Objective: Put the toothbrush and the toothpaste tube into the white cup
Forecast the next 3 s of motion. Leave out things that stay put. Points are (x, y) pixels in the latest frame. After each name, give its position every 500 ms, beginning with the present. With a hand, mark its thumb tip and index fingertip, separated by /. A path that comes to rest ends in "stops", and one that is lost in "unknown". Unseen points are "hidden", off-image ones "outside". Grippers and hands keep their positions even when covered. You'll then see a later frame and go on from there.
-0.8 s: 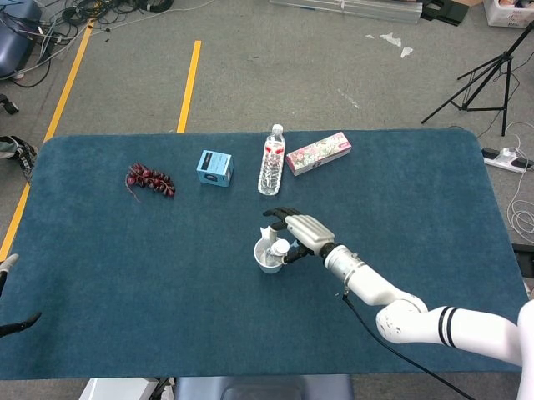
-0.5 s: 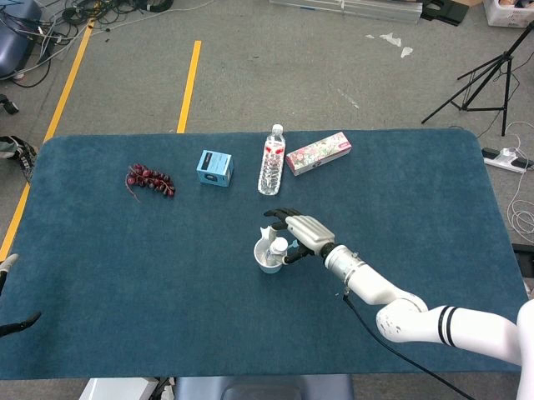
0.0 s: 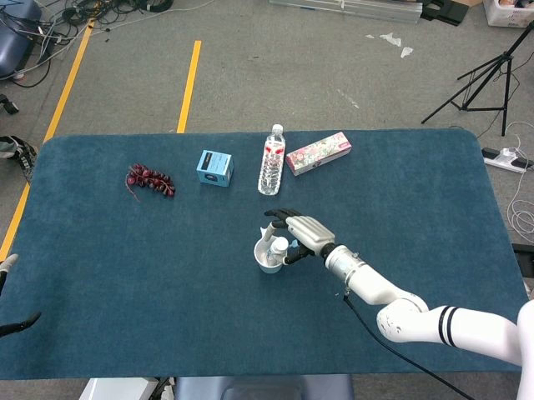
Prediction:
left robot hand: (41, 313)/(18, 255) (42, 313)/(18, 255) (42, 313)/(20, 256) (44, 314)/(22, 256) (44, 314)/(23, 256) (48, 314)/(28, 257) (56, 312)/(37, 255)
right robot hand: (284, 260)/(265, 239) (284, 258)/(260, 228) (280, 255)/(260, 215) (280, 253)/(262, 208) (285, 249)/(268, 203) (316, 242)/(300, 193) (398, 248)/(386, 198)

